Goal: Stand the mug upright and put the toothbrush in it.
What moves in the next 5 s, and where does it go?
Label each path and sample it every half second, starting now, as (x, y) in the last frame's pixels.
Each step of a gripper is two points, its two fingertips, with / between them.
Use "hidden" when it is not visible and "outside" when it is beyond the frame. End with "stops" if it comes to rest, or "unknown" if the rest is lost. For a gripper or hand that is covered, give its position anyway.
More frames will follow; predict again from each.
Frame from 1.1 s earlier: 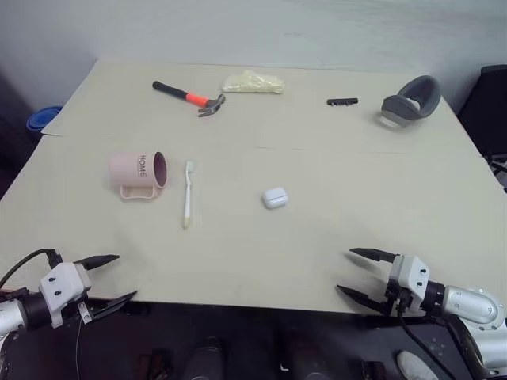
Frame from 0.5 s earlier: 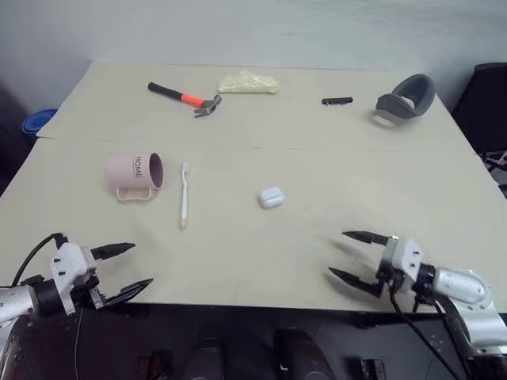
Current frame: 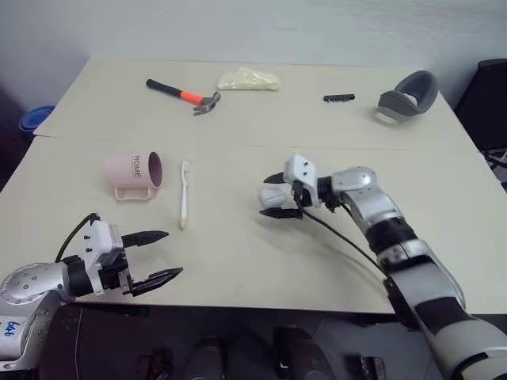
white earbud case: (271, 198) (266, 200) (409, 211) (413, 219) (422, 229) (415, 223) (423, 227) (430, 230) (428, 228) stops
pink mug: (134, 174) (129, 175) (131, 176) (128, 177) (141, 173) (130, 175) (181, 157) (239, 140) (291, 176) (290, 185) (294, 189)
white toothbrush: (184, 196) (181, 196) (182, 196) (180, 198) (190, 196) (181, 196) (191, 193) (198, 192) (197, 193) (191, 194) (193, 194)
left gripper: (169, 234)/(183, 269) (171, 237)/(188, 272) (175, 230)/(193, 264) (147, 225)/(167, 256) (56, 226)/(88, 250) (136, 185)/(144, 218) (184, 171)/(191, 193) (235, 157)/(242, 166) (269, 194)/(276, 209) (244, 203)/(251, 233) (178, 196)/(196, 221)
right gripper: (263, 181)/(259, 212) (265, 190)/(263, 210) (406, 204)/(398, 221) (417, 199)/(399, 228) (317, 222)/(304, 263) (320, 217)/(303, 253) (342, 229)/(321, 262) (370, 236)/(343, 267) (377, 232)/(348, 263) (365, 222)/(338, 253) (353, 217)/(328, 251)

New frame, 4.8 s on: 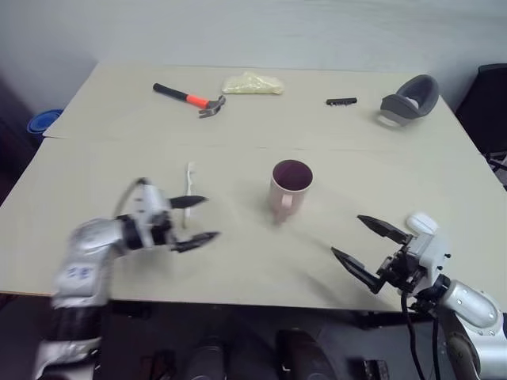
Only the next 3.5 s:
white earbud case: (421, 224) (431, 231) (430, 231) (433, 232) (432, 231) (429, 229) stops
pink mug: (290, 188) (301, 191) (299, 191) (301, 191) (300, 191) (298, 190) stops
white toothbrush: (189, 195) (199, 192) (199, 194) (204, 196) (257, 159) (321, 113) (320, 148) (314, 162)
left gripper: (208, 199)/(219, 233) (134, 193)/(161, 204) (170, 191)/(190, 197) (201, 192)/(207, 196) (256, 162)/(261, 166) (317, 123)/(323, 128) (264, 157)/(271, 173) (197, 186)/(206, 212)
right gripper: (357, 215)/(331, 247) (345, 219)/(325, 257) (352, 225)/(329, 260) (361, 229)/(333, 262) (383, 226)/(347, 253) (408, 220)/(363, 241) (400, 218)/(358, 240) (387, 219)/(355, 248)

